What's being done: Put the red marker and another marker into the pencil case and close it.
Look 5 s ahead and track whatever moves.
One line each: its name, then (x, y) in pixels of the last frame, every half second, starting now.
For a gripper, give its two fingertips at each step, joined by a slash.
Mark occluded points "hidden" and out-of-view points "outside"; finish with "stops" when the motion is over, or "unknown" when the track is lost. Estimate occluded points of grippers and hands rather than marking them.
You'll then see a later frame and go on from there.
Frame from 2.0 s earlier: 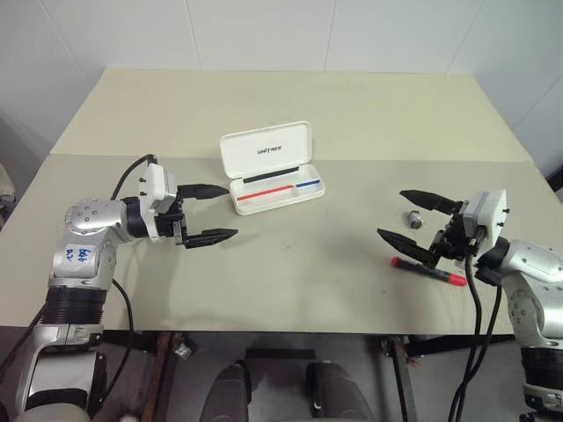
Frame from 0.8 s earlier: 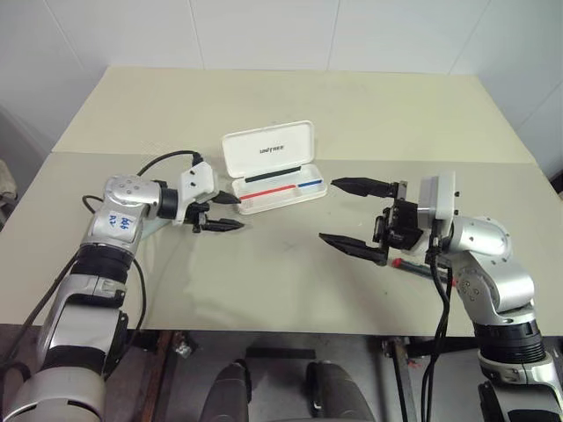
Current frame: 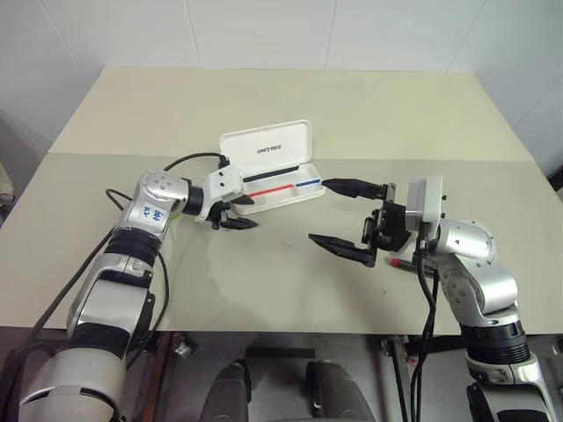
white pencil case: (271, 167) (271, 167) (273, 172) (289, 207) (303, 222) stops
red and black marker: (429, 272) (429, 272) (429, 272) (429, 272) (429, 272) (429, 272) (429, 272) (429, 272) (429, 272) (425, 266) (421, 261)
left gripper: (255, 203)/(258, 224) (257, 205)/(259, 213) (255, 210)/(257, 217) (260, 244)/(262, 252) (277, 257)/(278, 269) (285, 241)/(285, 266) (277, 212)/(279, 251) (238, 208)/(238, 254) (232, 200)/(232, 248) (231, 204)/(230, 253) (230, 207)/(228, 258)
right gripper: (321, 182)/(308, 235) (322, 178)/(309, 231) (333, 186)/(324, 236) (370, 202)/(357, 243) (377, 209)/(363, 249) (376, 206)/(361, 246) (376, 205)/(361, 244) (395, 207)/(384, 247) (423, 247)/(413, 280) (422, 252)/(415, 274) (421, 258)/(417, 268)

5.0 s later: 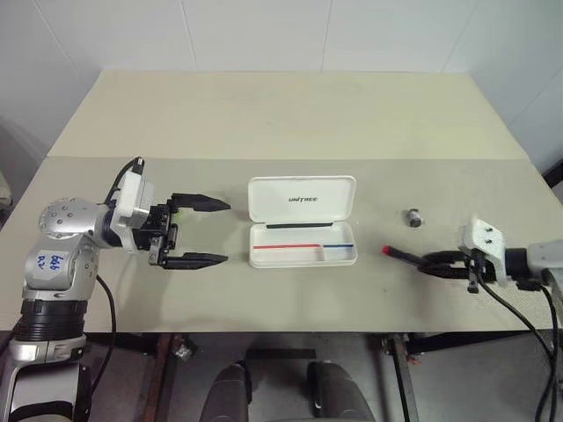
red and black marker: (421, 261) (325, 226) (297, 230) stops
green highlighter: (154, 222) (154, 222) (154, 222) (154, 222) (154, 222) (154, 222) (154, 222) (154, 222) (153, 221) (189, 224) (258, 239)
left gripper: (230, 207)/(228, 258) (221, 207)/(220, 256) (217, 211)/(218, 258) (218, 210)/(219, 258) (217, 209)/(219, 257) (164, 201)/(179, 237) (126, 205)/(148, 232) (142, 220)/(154, 234) (139, 220)/(150, 233) (178, 219)/(184, 235) (246, 232)/(249, 251)
right gripper: (421, 258)/(417, 268) (327, 220)/(325, 234) (299, 223)/(297, 236) (300, 219)/(301, 234) (289, 192)/(296, 236) (309, 175)/(311, 229) (320, 163)/(318, 218) (323, 163)/(318, 218) (333, 167)/(326, 220) (353, 189)/(345, 236) (370, 207)/(359, 250)

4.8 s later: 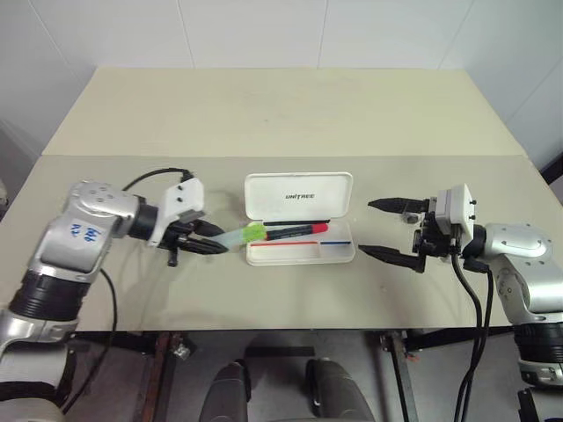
green highlighter: (236, 238) (290, 241) (287, 245) (288, 251) stops
small gray metallic cylinder: (414, 218) (414, 218) (414, 218) (414, 218) (414, 218) (414, 217) (410, 216) (390, 214) (338, 237) (339, 242) (340, 247)
left gripper: (225, 232)/(228, 250) (277, 233)/(281, 252) (274, 236)/(277, 255) (282, 230)/(286, 266) (266, 197)/(270, 238) (245, 175)/(250, 220) (234, 171)/(239, 217) (232, 167)/(238, 214) (235, 178)/(239, 222) (242, 186)/(245, 232) (241, 184)/(245, 230)
right gripper: (368, 204)/(358, 246) (373, 213)/(360, 255) (377, 215)/(362, 256) (377, 215)/(363, 256) (388, 208)/(383, 227) (397, 208)/(398, 215) (403, 216)/(403, 226) (388, 212)/(385, 223) (340, 231)/(337, 244) (340, 234)/(336, 247) (334, 223)/(337, 252)

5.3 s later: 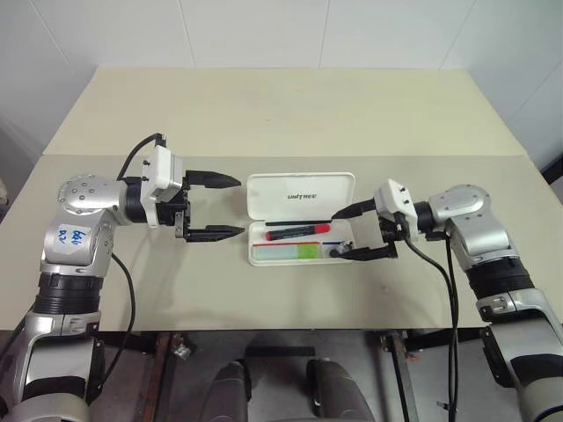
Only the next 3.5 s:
white pencil case: (303, 221) (303, 221) (303, 221) (303, 221) (304, 228) (304, 235) (304, 241) (304, 241)
left gripper: (241, 183)/(245, 229) (220, 192)/(223, 229) (216, 197)/(216, 201) (241, 164)/(242, 166) (255, 181)/(256, 184) (269, 204)/(269, 208) (282, 246)/(282, 249) (288, 245)/(287, 248)
right gripper: (331, 217)/(337, 255) (351, 199)/(352, 247) (360, 191)/(357, 236) (359, 186)/(353, 229) (358, 191)/(351, 234) (357, 196)/(350, 239) (356, 201)/(347, 243) (354, 206)/(344, 247)

